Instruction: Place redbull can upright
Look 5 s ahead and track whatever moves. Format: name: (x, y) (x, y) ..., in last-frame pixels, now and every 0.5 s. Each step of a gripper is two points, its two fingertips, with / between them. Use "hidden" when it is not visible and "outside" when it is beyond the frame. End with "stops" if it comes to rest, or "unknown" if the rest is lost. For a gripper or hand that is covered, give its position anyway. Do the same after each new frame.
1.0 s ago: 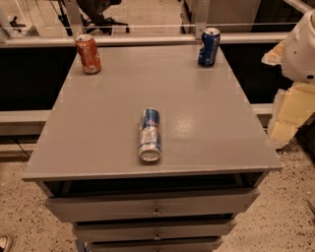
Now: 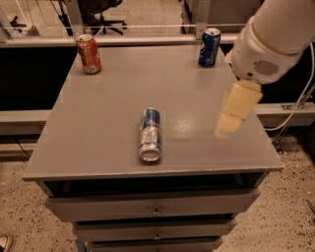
blue and silver Red Bull can: (150, 135) (150, 135) (150, 135) (150, 135) (150, 135) (150, 135) (150, 135) (150, 135) (149, 134) (150, 115) (150, 96)
robot gripper with yellow fingers: (220, 135)/(226, 59) (187, 133)/(209, 72) (153, 131)/(192, 85) (126, 129)/(181, 96) (123, 125)/(188, 103) (124, 120)/(196, 111) (124, 121)/(192, 119) (126, 123)/(181, 123) (135, 123)/(162, 121) (137, 104)/(162, 102) (138, 83)/(158, 81)

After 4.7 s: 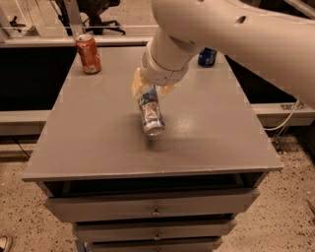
blue and silver Red Bull can: (150, 108) (150, 90) (150, 72) (151, 60) (150, 61) (150, 64) (153, 71) (150, 79) (152, 85) (154, 89) (158, 91)
robot gripper with yellow fingers: (137, 97)/(162, 95) (139, 76)/(156, 73) (140, 55)/(150, 51) (141, 41)/(146, 36) (140, 44)/(145, 38) (139, 49)/(147, 42) (142, 60)/(154, 49) (140, 74)/(153, 57) (142, 83)/(156, 64) (145, 87)/(159, 68) (147, 90)/(163, 68)

